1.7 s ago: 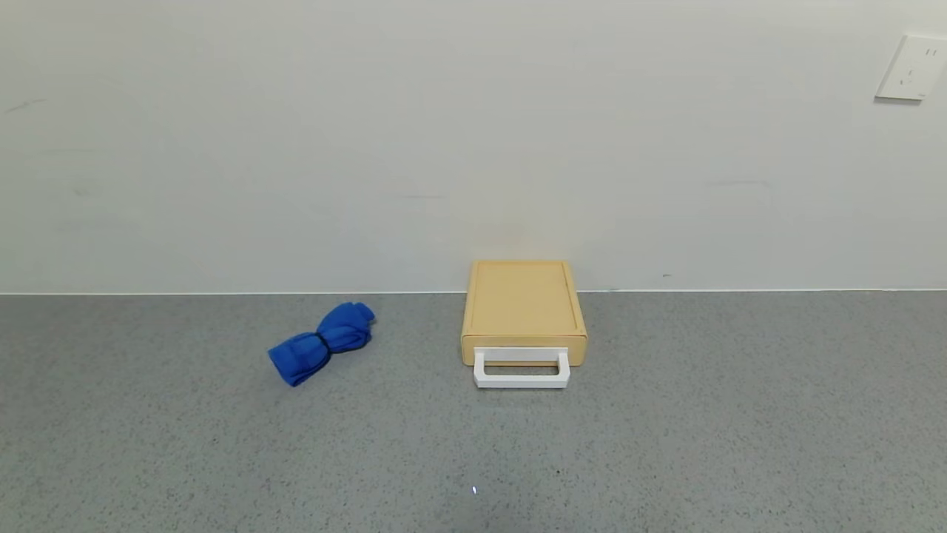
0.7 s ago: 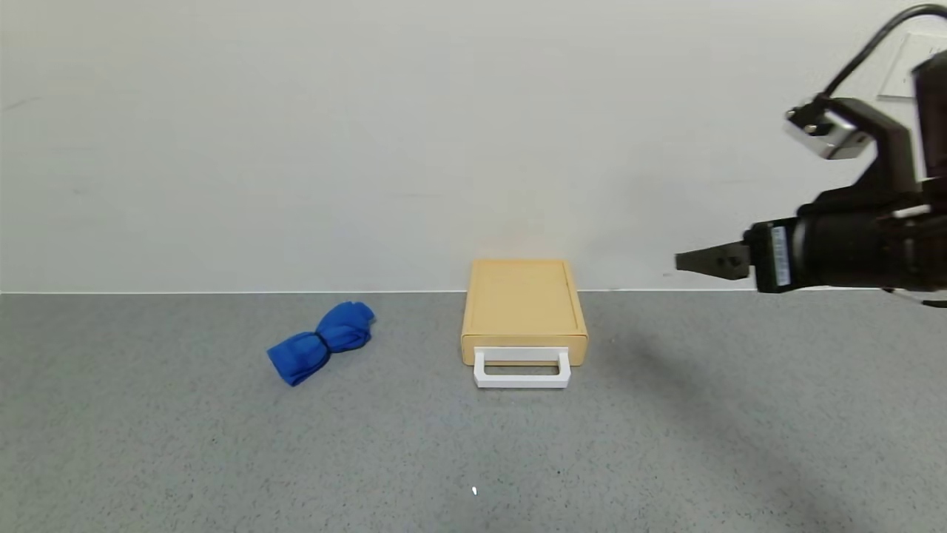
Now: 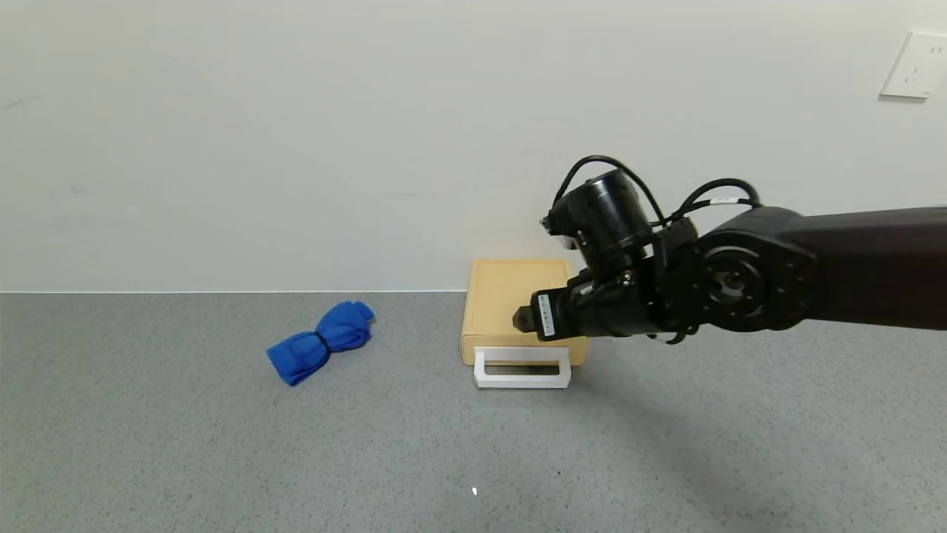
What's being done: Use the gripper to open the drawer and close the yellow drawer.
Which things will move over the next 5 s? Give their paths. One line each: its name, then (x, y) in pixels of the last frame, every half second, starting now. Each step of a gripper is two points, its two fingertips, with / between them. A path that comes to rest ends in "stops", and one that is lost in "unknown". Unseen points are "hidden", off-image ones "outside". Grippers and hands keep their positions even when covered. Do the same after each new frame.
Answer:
yellow drawer with white handle: (524, 323) (524, 323) (524, 323) (524, 323) (524, 323) (524, 323) (524, 326) (525, 332) (526, 345) (527, 368) (528, 386)
robot's right gripper: (519, 324)/(588, 313) (513, 355)/(545, 351) (519, 367)/(522, 366) (523, 363)/(525, 361) (516, 357)/(519, 355) (501, 364)/(504, 362) (499, 368)/(501, 366) (500, 381)/(502, 379) (503, 405)/(506, 403) (504, 437)/(507, 435) (505, 459)/(509, 457)

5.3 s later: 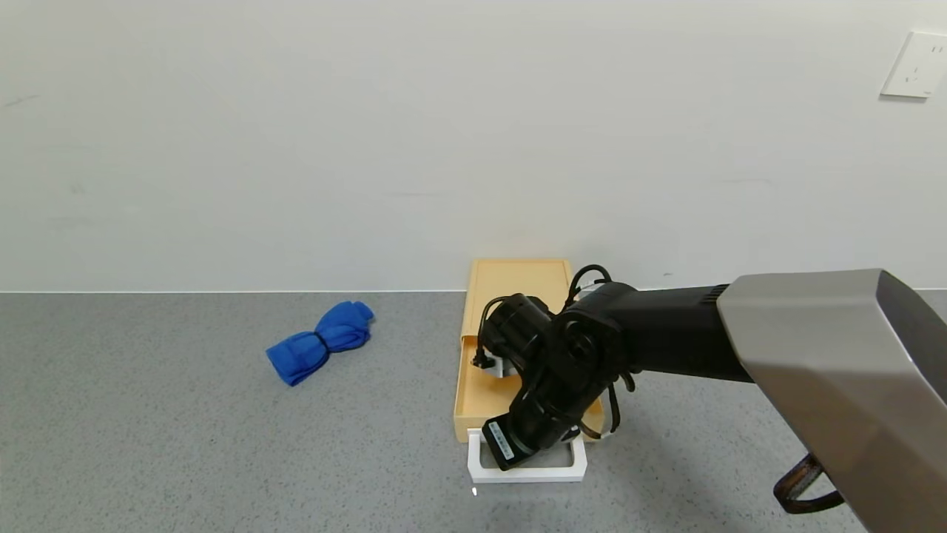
robot's right gripper: (506, 471)/(510, 469) (509, 482)/(513, 480) (512, 469)/(516, 468) (592, 365)/(596, 364) (683, 314)/(685, 314) (698, 325)/(700, 324) (656, 348)/(659, 347) (564, 428)/(569, 427) (534, 485)/(538, 483) (532, 475)/(536, 474) (527, 464)/(530, 462)

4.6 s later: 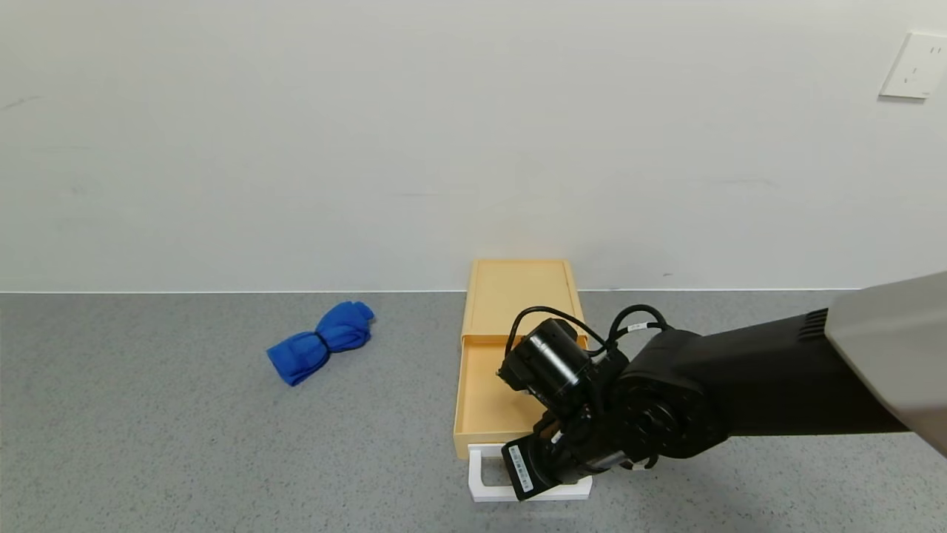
yellow drawer with white handle: (530, 409) (529, 398) (529, 386) (527, 372) (525, 351) (524, 336) (524, 327) stops
robot's right gripper: (529, 473)/(533, 471) (528, 460)/(532, 458) (527, 441)/(531, 439) (528, 416)/(532, 415) (525, 391)/(528, 390) (522, 372)/(525, 371) (521, 360)/(524, 360) (520, 356)/(523, 356) (531, 335)/(535, 334) (608, 332)/(611, 331) (665, 348)/(692, 335)

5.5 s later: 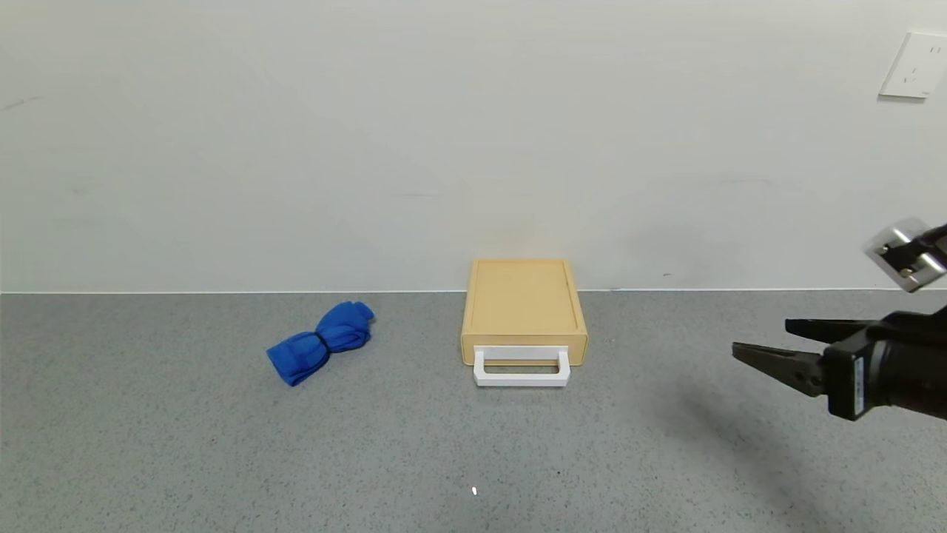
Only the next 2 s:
robot's right gripper: (732, 352)/(782, 330) (887, 372)/outside outside outside outside

